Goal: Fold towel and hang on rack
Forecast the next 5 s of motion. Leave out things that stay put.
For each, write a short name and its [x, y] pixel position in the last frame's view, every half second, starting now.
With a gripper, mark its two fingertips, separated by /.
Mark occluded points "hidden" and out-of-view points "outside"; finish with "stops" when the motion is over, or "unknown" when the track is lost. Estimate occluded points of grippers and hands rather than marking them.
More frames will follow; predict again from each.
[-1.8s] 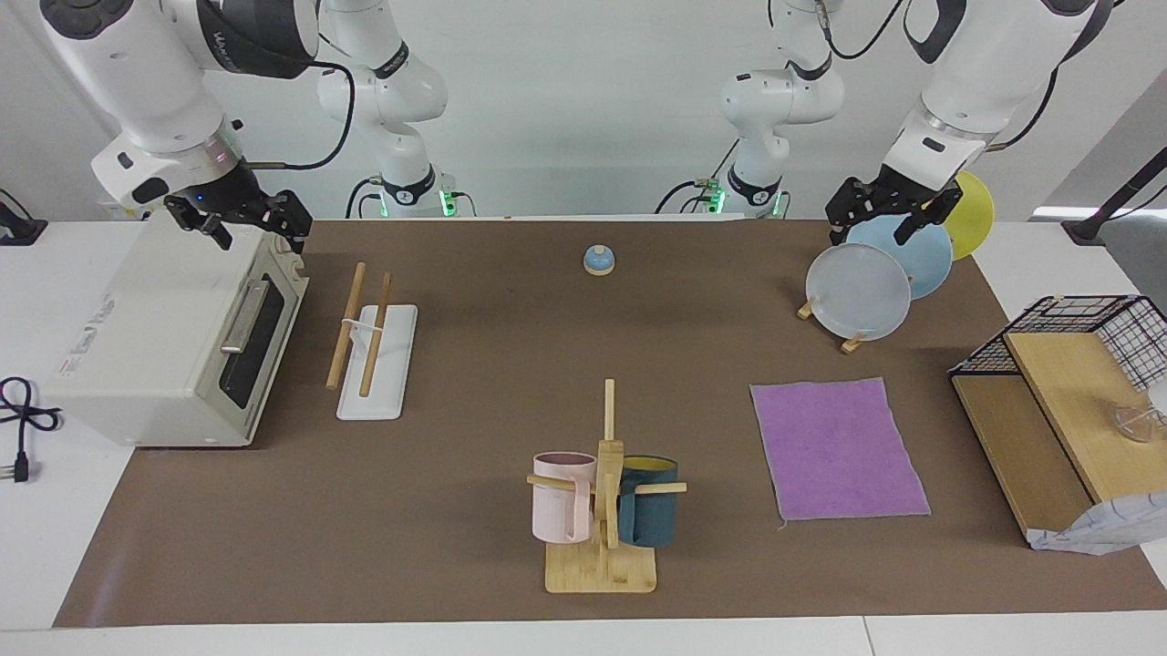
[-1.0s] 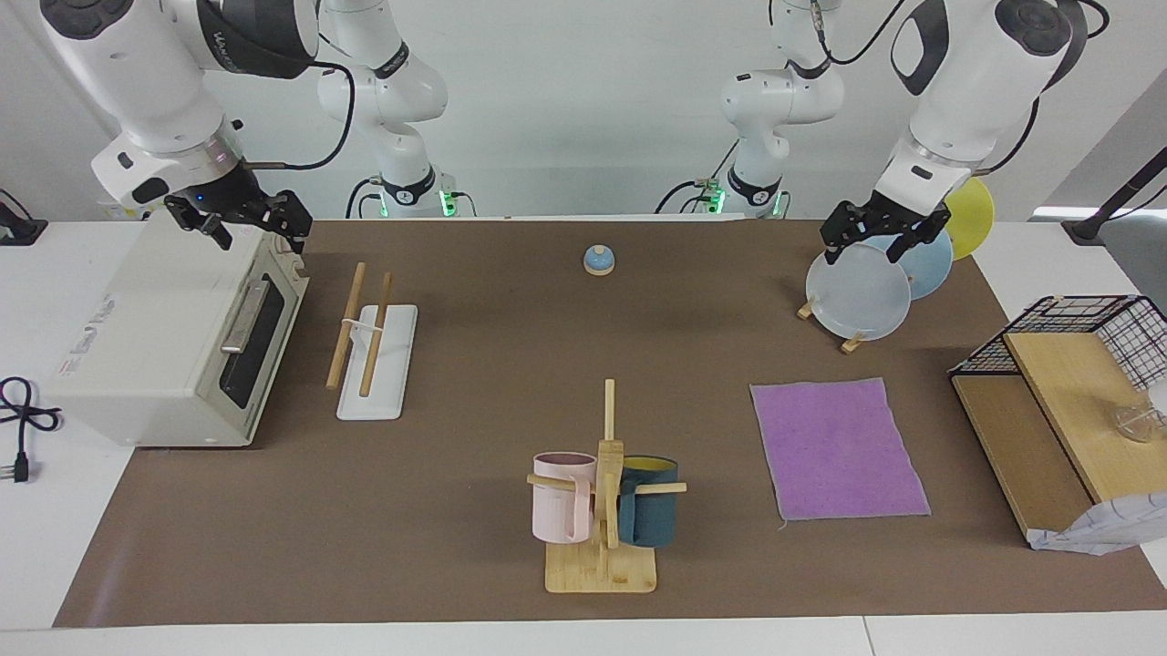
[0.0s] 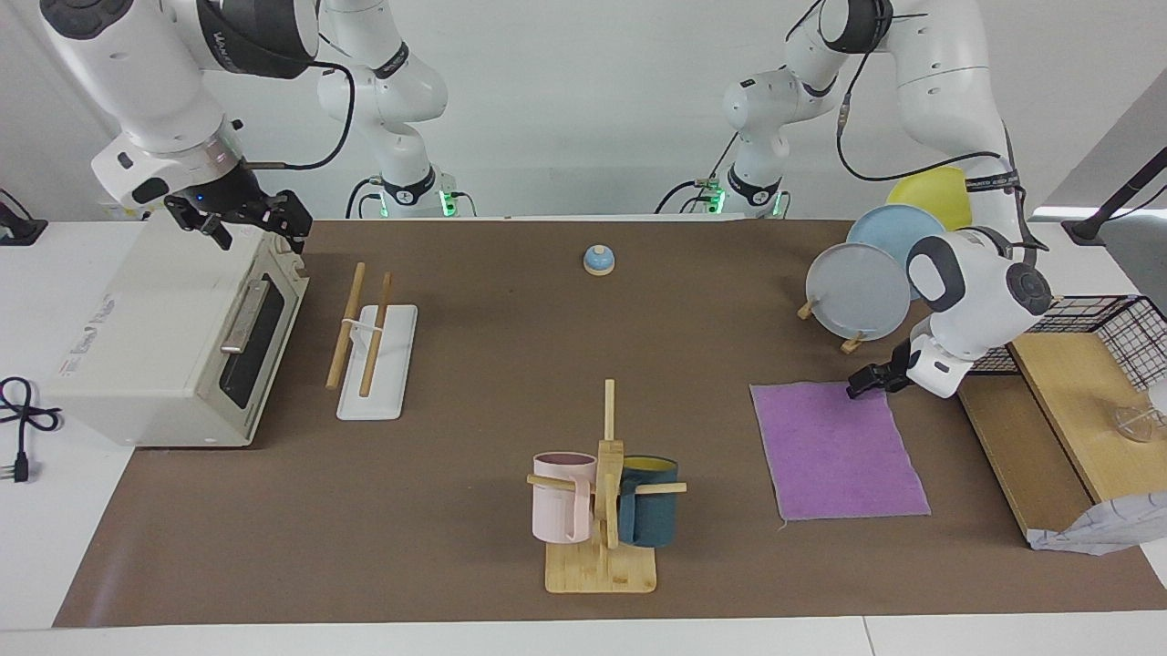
purple and grey towel: [839, 448] [839, 448] [839, 448] [838, 449] [825, 455] [778, 442] [771, 441] stops
robot's left gripper: [853, 396]/[893, 390] [860, 397]/[889, 391] [873, 395]/[876, 394] [875, 396]/[876, 396] [831, 388]/[833, 388] [737, 380]/[738, 380] [737, 371]/[777, 381] [774, 376]/[822, 389] [760, 397]/[801, 408] [767, 403]/[787, 409] [776, 407]/[777, 407]
robot's right gripper: [230, 245]/[297, 248] [230, 245]/[297, 248] [230, 245]/[297, 248] [230, 245]/[298, 248] [235, 246]/[302, 249] [237, 246]/[305, 249] [243, 248]/[310, 250] [245, 249]/[312, 250] [251, 249]/[318, 250] [253, 250]/[321, 250] [266, 253]/[334, 251]

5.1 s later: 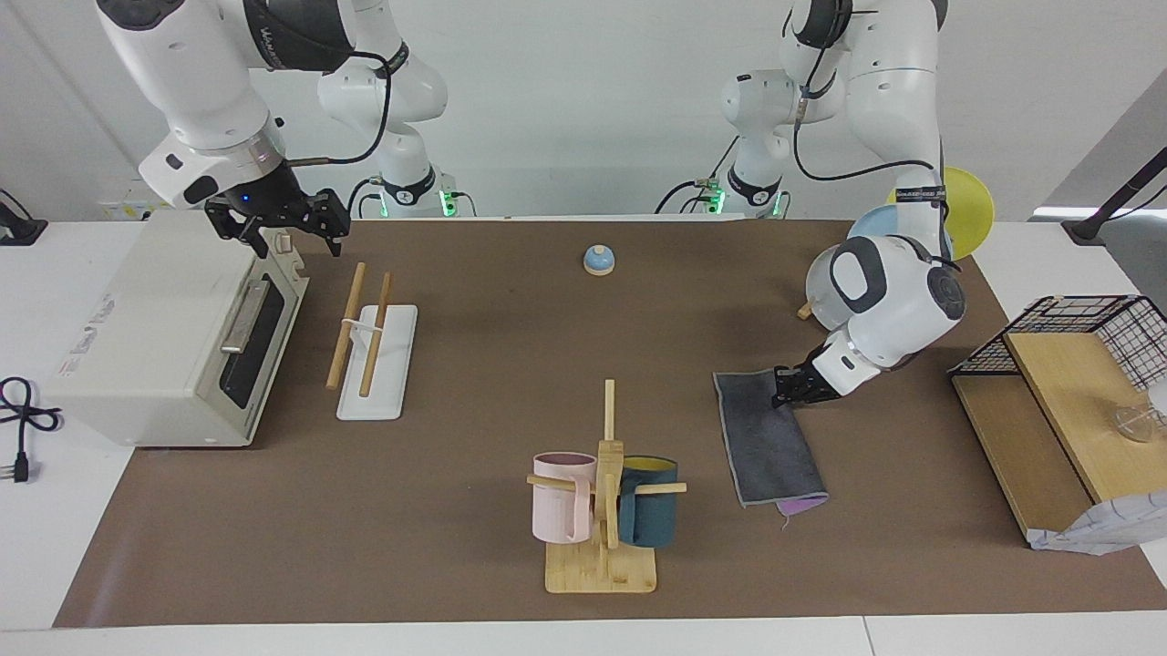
purple and grey towel: [770, 439] [770, 388] [738, 342] [677, 306] [616, 286] [594, 284] [593, 284] [595, 284] [598, 284] [601, 286] [579, 293]
robot's left gripper: [777, 406]/[778, 406] [780, 372]/[781, 372] [744, 320]/[745, 320] [690, 278]/[690, 277] [625, 260]/[625, 259] [609, 260]/[608, 259] [606, 259]/[605, 258] [606, 260]/[605, 259] [606, 261]/[606, 260] [607, 261]/[606, 260] [608, 267]/[597, 243]
robot's right gripper: [267, 253]/[335, 251] [334, 249]/[389, 251] [415, 250]/[433, 276] [499, 247]/[506, 281] [557, 241]/[567, 274] [553, 230]/[563, 267] [551, 226]/[562, 263] [566, 229]/[574, 267] [575, 244]/[579, 263] [577, 254]/[578, 254] [576, 250]/[576, 251]

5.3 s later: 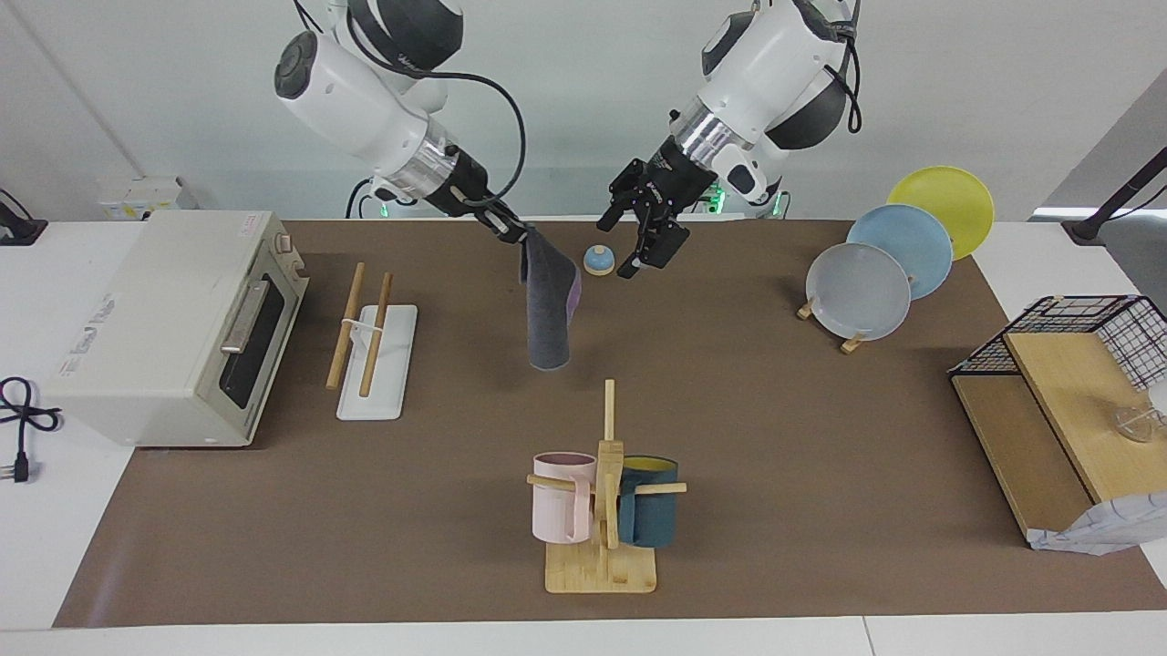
purple and grey towel: [549, 299] [445, 291] [413, 300] [434, 316] [420, 333] [384, 334] [359, 327] [360, 331] [372, 339] stops
robot's left gripper: [624, 275]/[604, 233] [687, 306]/[670, 266] [765, 317]/[767, 287] [807, 302]/[840, 283] [836, 278]/[893, 271] [833, 270]/[892, 267] [842, 269]/[902, 267] stops
robot's right gripper: [531, 242]/[532, 242] [406, 240]/[407, 240] [370, 248]/[371, 248] [425, 268]/[426, 268] [401, 301]/[402, 301] [341, 304]/[342, 303] [306, 297]/[307, 297] [285, 296]/[299, 290] [260, 298]/[317, 273] [234, 263]/[304, 250] [240, 254]/[309, 249]

